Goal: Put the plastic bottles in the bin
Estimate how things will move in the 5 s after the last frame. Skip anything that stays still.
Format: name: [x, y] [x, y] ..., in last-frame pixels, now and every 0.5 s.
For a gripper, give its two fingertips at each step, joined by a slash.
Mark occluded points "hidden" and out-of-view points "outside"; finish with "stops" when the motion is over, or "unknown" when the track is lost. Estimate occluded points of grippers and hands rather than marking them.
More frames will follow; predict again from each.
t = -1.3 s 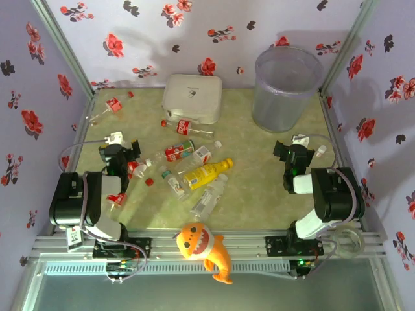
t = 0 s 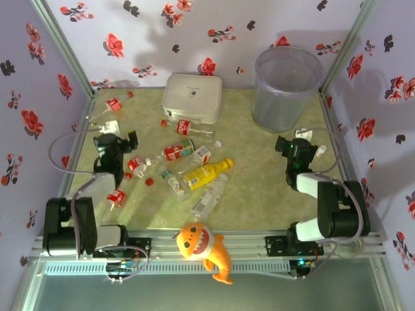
cola bottle with red cap: [110, 108] [110, 108] [110, 108] [109, 108] [105, 106] [106, 106] [115, 112] [162, 115] [198, 127] [204, 129] [206, 124]
robot's left gripper: [104, 132]/[128, 127] [104, 101]/[128, 100] [90, 93]/[112, 92] [91, 104]/[112, 102] [94, 111]/[112, 111] [98, 111]/[108, 111] [105, 125]/[115, 123] [159, 129]/[169, 128] [198, 145]/[206, 147] [202, 145]/[209, 147] [200, 145]/[212, 148]
robot's right gripper: [276, 144]/[298, 147] [258, 141]/[282, 142] [254, 160]/[277, 162] [258, 162]/[282, 165] [259, 163]/[283, 165] [261, 162]/[285, 165] [260, 162]/[284, 164] [229, 146]/[247, 148] [202, 130]/[215, 136] [198, 128]/[207, 133] [198, 129]/[207, 133]

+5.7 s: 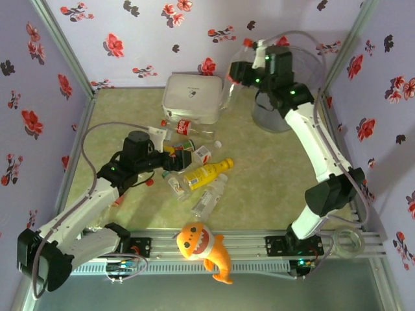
cola bottle with red cap: [235, 76] [297, 43] [296, 64] [290, 80] [284, 91] [279, 95] stops
cola bottle with red cap: [113, 199] [113, 199] [113, 199] [111, 200] [111, 200] [111, 200] [113, 200] [122, 198] [137, 195] [145, 200] [147, 202]
cola bottle with red cap: [135, 163] [135, 163] [135, 163] [135, 163] [135, 163] [135, 163] [135, 163] [138, 160] [145, 154] stops
bottle with red and green label: [172, 153] [172, 153] [172, 153] [172, 153] [172, 153] [172, 153] [172, 153] [174, 150] [177, 145] stops
robot's left gripper: [175, 148]/[192, 151] [137, 159]/[158, 151] [121, 164]/[142, 153] [110, 168]/[131, 155] [110, 173]/[131, 160] [105, 181]/[127, 169] [106, 193]/[126, 179] [113, 182]/[130, 168] [123, 168]/[141, 154] [133, 199]/[155, 188] [145, 219]/[166, 207]
robot's right gripper: [226, 77]/[236, 77] [285, 38]/[298, 40] [284, 54]/[296, 56] [277, 74]/[289, 76] [273, 76]/[291, 79] [274, 74]/[295, 76] [272, 89]/[295, 91] [274, 91]/[297, 93] [273, 91]/[296, 93] [272, 91]/[295, 94] [271, 93]/[293, 96]

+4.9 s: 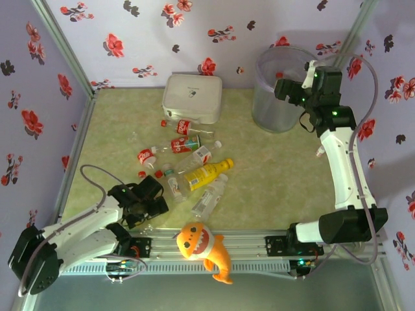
cola bottle with red cap: [147, 204] [148, 194] [148, 161] [188, 126] [199, 123] [202, 122] [205, 121] [227, 104] [281, 62] [290, 62] [289, 74]
robot's left gripper: [142, 218]/[164, 206] [152, 214]/[163, 208] [151, 175]/[161, 170] [188, 139]/[195, 139] [199, 136]/[205, 139] [201, 139]/[207, 141] [198, 137]/[211, 143] [188, 142]/[203, 148] [164, 143]/[182, 141] [140, 151]/[158, 140] [136, 156]/[155, 144]
robot's right gripper: [271, 93]/[293, 96] [269, 94]/[292, 96] [259, 102]/[281, 103] [221, 120]/[235, 123] [198, 121]/[209, 126] [195, 119]/[202, 124] [196, 120]/[202, 123] [204, 95]/[213, 95] [269, 50]/[282, 53] [296, 38]/[308, 43] [281, 64]/[292, 68]

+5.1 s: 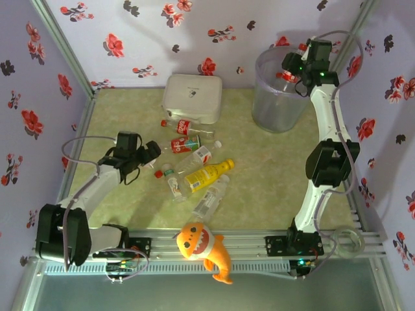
cola bottle with red cap: [289, 76] [281, 84] [273, 91] [272, 93] [272, 93] [272, 93] [272, 93] [272, 93] [272, 93] hidden hidden
cola bottle with red cap: [145, 154] [145, 154] [145, 154] [145, 154] [144, 154] [143, 154] [160, 137] [179, 135] [196, 139] [218, 117] [248, 81]
robot's left gripper: [137, 158]/[155, 146] [138, 162]/[156, 150] [138, 162]/[156, 150] [138, 164]/[156, 152] [143, 167]/[159, 155] [144, 166]/[154, 158] [155, 145]/[166, 141] [192, 153]/[201, 154] [198, 153]/[206, 155] [190, 149]/[205, 153] [161, 161]/[177, 154]
robot's right gripper: [279, 67]/[290, 72] [272, 79]/[286, 85] [273, 75]/[292, 80] [270, 85]/[292, 89] [264, 116]/[285, 122] [262, 135]/[282, 141] [232, 136]/[249, 141] [198, 133]/[211, 139] [197, 132]/[204, 136] [201, 114]/[210, 116] [237, 66]/[248, 63]

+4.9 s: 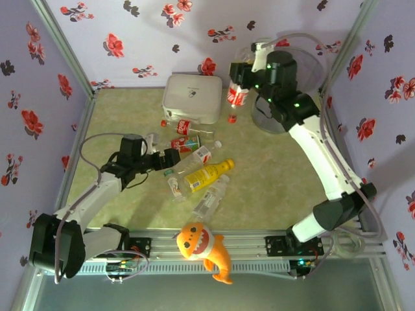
cola bottle with red cap: [239, 87] [284, 58] [299, 59] [294, 82] [291, 93] stops
clear bottle with green neck band: [175, 184] [175, 184] [175, 184] [175, 184] [175, 184] [175, 184] [175, 184] [176, 185] [179, 170] [183, 151] [192, 144]
robot's left gripper: [164, 158]/[180, 153] [159, 172]/[175, 162] [157, 176]/[174, 166] [156, 176]/[174, 167] [157, 176]/[176, 167] [158, 175]/[177, 166] [163, 179]/[182, 170] [168, 192]/[187, 182] [171, 192]/[184, 186] [177, 169]/[190, 166] [192, 150]/[202, 154]
robot's right gripper: [226, 75]/[237, 73] [280, 30]/[295, 28] [294, 33]/[307, 32] [292, 62]/[303, 62] [287, 66]/[311, 67] [290, 63]/[317, 64] [283, 90]/[310, 92] [270, 115]/[294, 118] [266, 118]/[290, 121] [242, 126]/[262, 128] [209, 136]/[221, 140]

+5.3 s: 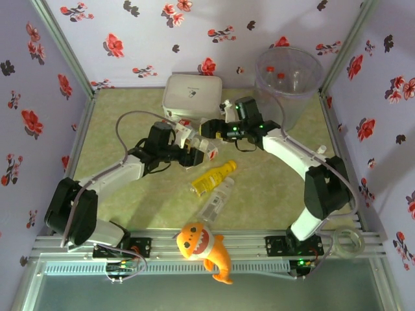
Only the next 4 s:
clear bottle with green neck band: [199, 141] [200, 140] [201, 139] [214, 124] [262, 79] [286, 60] [287, 68] [281, 82] [279, 90]
robot's left gripper: [198, 147]/[207, 152] [200, 148]/[208, 153] [198, 146]/[211, 153] [196, 142]/[210, 151] [193, 151]/[207, 159] [194, 151]/[208, 156] [194, 153]/[207, 158] [194, 154]/[207, 158] [191, 158]/[206, 161]
robot's right gripper: [199, 140]/[210, 144] [199, 139]/[204, 141] [199, 138]/[204, 140] [204, 120]/[210, 120] [248, 70]/[257, 67] [280, 43]/[291, 42] [275, 66]/[284, 66] [270, 82]/[277, 84] [265, 89]/[276, 92]

